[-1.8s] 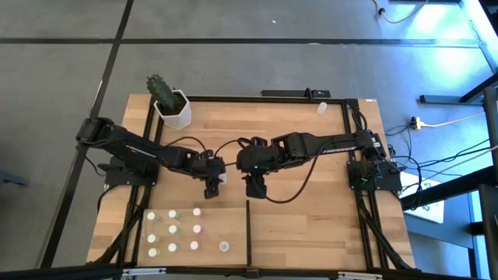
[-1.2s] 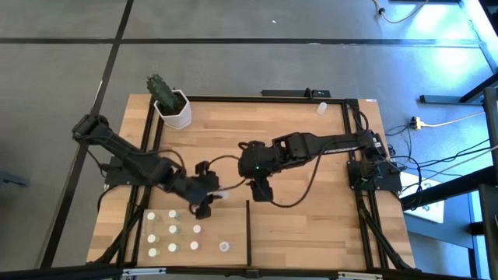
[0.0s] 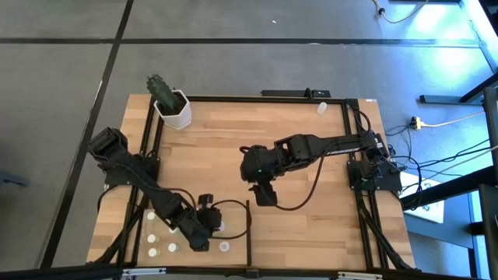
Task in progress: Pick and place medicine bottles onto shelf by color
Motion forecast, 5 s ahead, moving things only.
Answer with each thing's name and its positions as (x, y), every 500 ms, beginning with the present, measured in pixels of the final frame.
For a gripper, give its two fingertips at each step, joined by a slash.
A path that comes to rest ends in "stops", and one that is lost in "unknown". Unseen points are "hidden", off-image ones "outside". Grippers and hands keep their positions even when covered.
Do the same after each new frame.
robot's left gripper: (219, 222)/(219, 229) (221, 223)/(221, 230) (224, 224)/(223, 231) (224, 223)/(223, 233) (223, 223)/(221, 238) (214, 203)/(212, 218) (206, 173)/(206, 188) (210, 155)/(213, 169) (211, 136)/(217, 148) (210, 127)/(217, 137) (208, 120)/(216, 130)
robot's right gripper: (250, 190)/(249, 177) (245, 191)/(244, 177) (244, 191)/(242, 177) (244, 191)/(242, 177) (244, 191)/(242, 177) (244, 191)/(242, 177) (242, 181)/(244, 168) (274, 133)/(281, 123) (302, 101)/(311, 95) (320, 103)/(330, 99) (320, 105)/(329, 103)

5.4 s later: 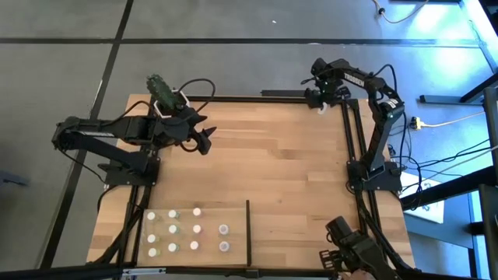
white medicine bottle: (321, 108) (321, 108) (321, 108) (308, 114) hidden hidden hidden hidden hidden (240, 161) (240, 161)
robot's left gripper: (208, 118)/(216, 128) (208, 119)/(216, 128) (208, 119)/(216, 128) (208, 119)/(216, 128) (207, 122)/(215, 132) (208, 129)/(214, 141) (203, 131)/(209, 142) (203, 131)/(209, 142) (200, 133)/(206, 144) (213, 152)/(217, 164) (227, 153)/(231, 164)
robot's right gripper: (321, 110)/(331, 107) (318, 109)/(327, 107) (320, 109)/(326, 108) (301, 117)/(306, 114) (262, 134)/(264, 129) (240, 152)/(241, 145) (243, 163)/(243, 156) (241, 165)/(241, 155) (244, 160)/(245, 150) (249, 153)/(250, 142) (252, 153)/(253, 141)

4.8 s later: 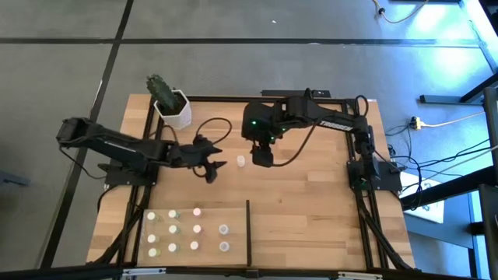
white medicine bottle: (240, 161) (240, 161) (240, 161) (240, 161) (240, 161) (230, 168) (220, 193) (221, 208) (221, 212) stops
robot's left gripper: (222, 152)/(226, 163) (234, 155)/(237, 165) (237, 155)/(240, 165) (242, 154)/(244, 164) (242, 156)/(244, 161) (234, 161)/(235, 167) (223, 188)/(222, 195) (223, 205)/(221, 211) (223, 209)/(222, 216) stops

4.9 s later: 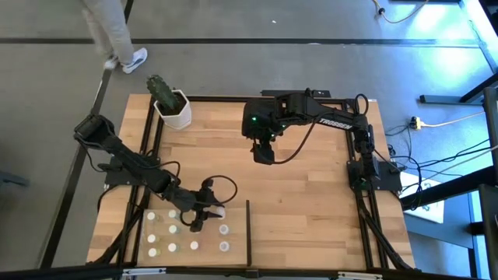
robot's left gripper: (224, 208)/(222, 216) (225, 210)/(223, 218) (225, 210)/(224, 218) (225, 210)/(223, 218) (226, 206)/(225, 214) (226, 208)/(224, 216) (227, 205)/(224, 219) (222, 191)/(220, 205) (207, 162)/(207, 166) (191, 149)/(191, 149) (173, 141)/(173, 141)
robot's right gripper: (252, 151)/(252, 140) (252, 151)/(252, 140) (251, 151)/(251, 139) (244, 149)/(245, 137) (238, 146)/(238, 135) (237, 146)/(238, 134) (237, 146)/(238, 134) (237, 146)/(238, 134) (233, 145)/(234, 133) (233, 133)/(235, 125) (269, 116)/(269, 116)

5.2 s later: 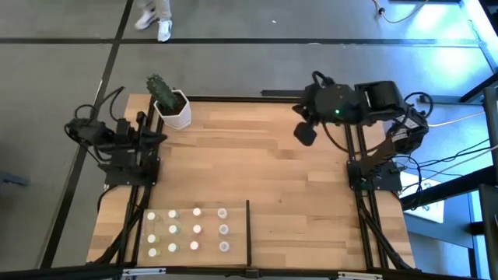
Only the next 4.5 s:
robot's left gripper: (169, 138)/(169, 138) (167, 132)/(167, 132) (168, 130)/(168, 130) (178, 136)/(178, 136) (183, 139)/(183, 139) (190, 145)/(190, 145) stops
robot's right gripper: (291, 110)/(292, 110) (318, 114)/(318, 114) (318, 129)/(318, 129) (326, 134)/(326, 134) (336, 135)/(336, 135) (318, 151)/(318, 151) (313, 151)/(313, 151) stops

